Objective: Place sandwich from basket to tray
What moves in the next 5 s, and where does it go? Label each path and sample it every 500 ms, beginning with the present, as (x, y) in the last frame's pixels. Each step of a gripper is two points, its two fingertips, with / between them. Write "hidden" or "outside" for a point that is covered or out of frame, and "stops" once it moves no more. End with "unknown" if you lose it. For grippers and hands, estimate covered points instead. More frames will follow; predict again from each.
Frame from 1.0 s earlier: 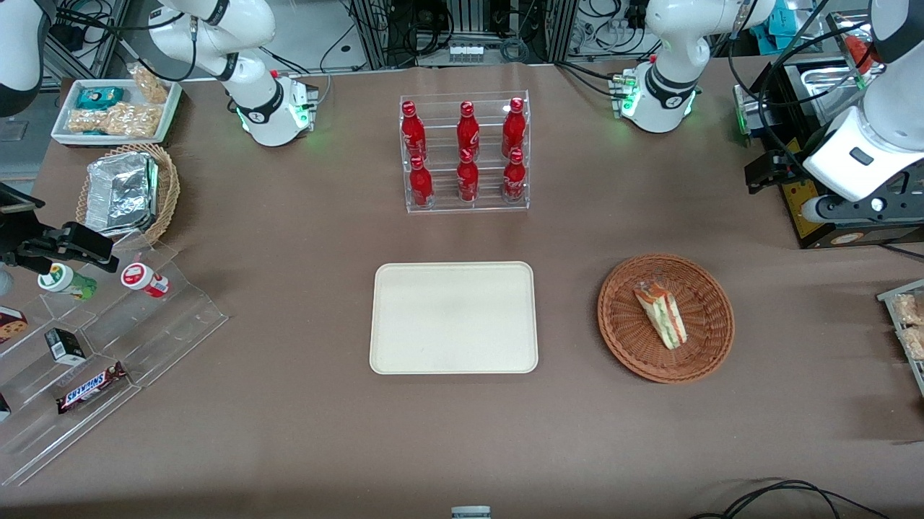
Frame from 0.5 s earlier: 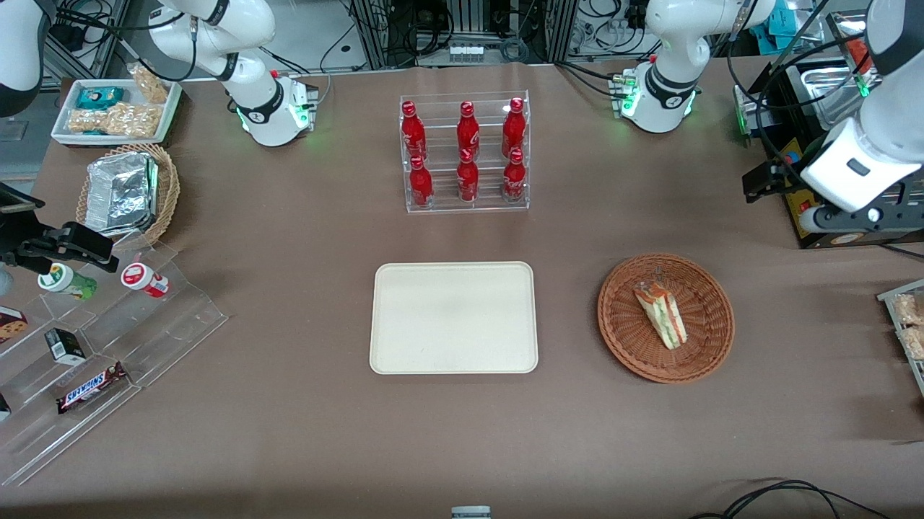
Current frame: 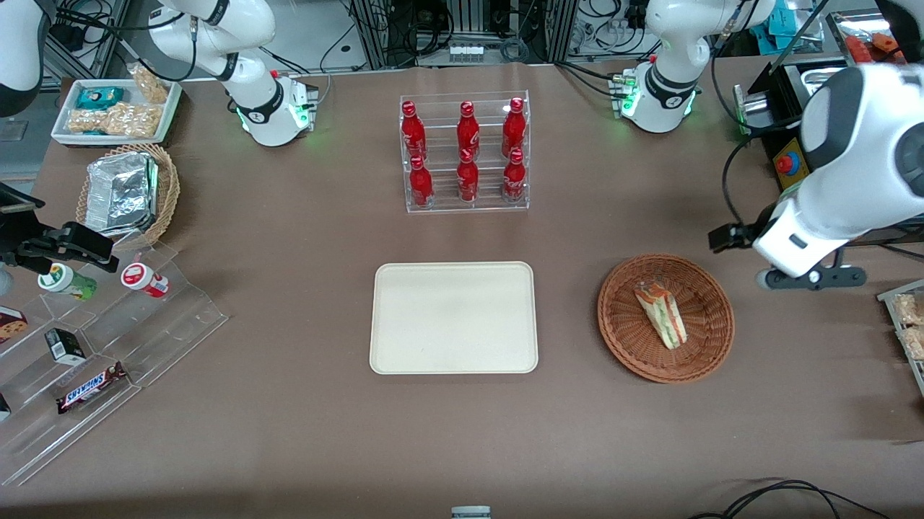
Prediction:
wrapped triangular sandwich: (661, 313) (661, 313) (661, 313) (662, 312) (664, 311) (620, 304) (542, 294) (511, 301) (480, 308) (463, 311) (463, 311)
right gripper: (759, 268)/(788, 268) (690, 307)/(714, 299) (664, 319)/(689, 309) (660, 320)/(682, 311) (662, 318)/(681, 310) (617, 309)/(634, 304) (535, 295)/(552, 295) (503, 303)/(521, 303) (472, 310)/(490, 310) (509, 298)/(530, 299) (628, 263)/(651, 264)

